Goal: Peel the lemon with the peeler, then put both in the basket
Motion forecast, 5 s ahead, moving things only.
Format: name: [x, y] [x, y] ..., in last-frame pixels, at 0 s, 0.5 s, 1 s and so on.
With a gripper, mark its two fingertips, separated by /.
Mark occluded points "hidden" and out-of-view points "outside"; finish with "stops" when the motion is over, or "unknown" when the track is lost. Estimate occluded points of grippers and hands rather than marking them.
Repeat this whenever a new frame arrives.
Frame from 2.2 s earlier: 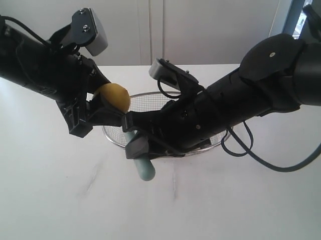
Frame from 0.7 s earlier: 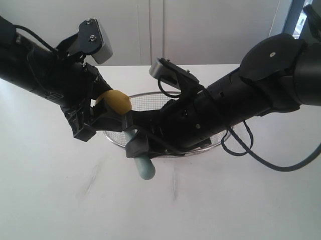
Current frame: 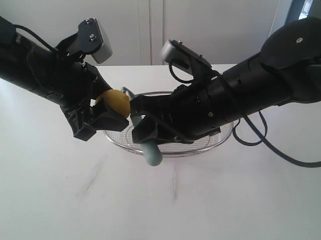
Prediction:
teal peeler: [142, 127] [152, 121] [157, 100] [176, 115] [150, 140] [133, 141] [139, 133] [154, 112] [181, 105] [178, 129] [148, 149]
robot's right gripper: [132, 137]/[145, 140] [142, 131]/[155, 133] [147, 112]/[161, 114] [167, 128]/[181, 128] [132, 153]/[145, 156] [123, 150]/[135, 154] [129, 144]/[141, 148] [139, 116]/[151, 120] [178, 113]/[192, 115] [180, 148]/[193, 149] [134, 158]/[146, 161]

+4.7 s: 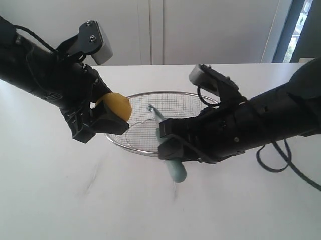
teal peeler: [167, 144] [136, 153] [135, 150] [141, 137] [171, 127] [201, 118] [232, 108] [199, 122] [167, 136] [134, 150] [133, 146]
robot's right gripper: [158, 154]/[170, 156] [126, 162]/[138, 165] [126, 160]/[137, 163] [131, 148]/[142, 151] [133, 137]/[145, 140] [152, 121]/[164, 124] [222, 122]/[236, 123] [198, 156]/[211, 159] [155, 156]/[165, 161] [125, 157]/[135, 162] [122, 154]/[132, 159]

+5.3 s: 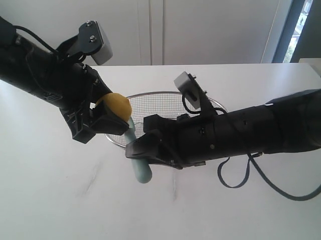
yellow lemon: [114, 109] [114, 109] [114, 109] [114, 112] [113, 116] [114, 117] [114, 116] stops
teal peeler: [134, 145] [140, 134] [145, 120] [166, 108] [197, 93] [228, 67] [203, 81] [189, 113] [190, 125] [190, 125] [182, 130]
robot's left gripper: [116, 106]/[127, 130] [116, 106]/[127, 130] [116, 106]/[127, 130] [116, 107]/[127, 130] [116, 115]/[126, 139] [115, 117]/[127, 138] [115, 117]/[127, 138] [115, 114]/[128, 134] stops
robot's right gripper: [125, 153]/[135, 158] [130, 144]/[140, 148] [136, 133]/[145, 138] [139, 116]/[149, 119] [213, 105]/[226, 96] [227, 84]/[240, 76] [189, 72]/[200, 67] [187, 125]/[196, 120] [188, 137]/[197, 132] [188, 137]/[197, 132] [183, 125]/[201, 115]

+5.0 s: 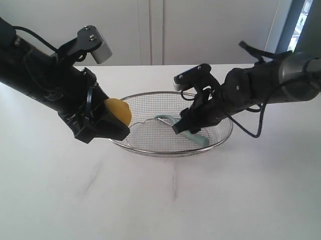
yellow lemon: [115, 114] [115, 114] [115, 114] [114, 104] [114, 93] [119, 93] [132, 108] [141, 120] [145, 125] [152, 127] [157, 128]
robot's left gripper: [115, 114]/[128, 134] [115, 114]/[128, 134] [115, 114]/[128, 134] [115, 118]/[127, 138] [100, 86]/[121, 101] [123, 91]/[144, 105] [132, 107]/[153, 118] [136, 119]/[156, 130] [136, 122]/[158, 133] [134, 109]/[162, 123] [131, 102]/[133, 102]
robot's right gripper: [183, 125]/[201, 115] [222, 94]/[229, 90] [244, 101]/[244, 101] stops

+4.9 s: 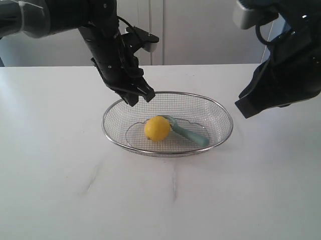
robot's left gripper: [131, 101]/[136, 104] [135, 94]/[137, 95] [139, 89]/[140, 90] [149, 92]/[151, 92] [133, 112]/[135, 113] [82, 105]/[84, 106] outside/[1, 141] outside outside outside outside

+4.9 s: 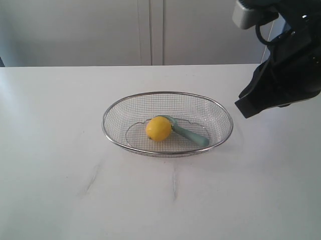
robot's right gripper: [244, 101]/[244, 101] [244, 101]/[244, 101] [244, 101]/[244, 101] [244, 101]/[244, 101] [280, 67]/[280, 66] outside outside outside outside outside outside

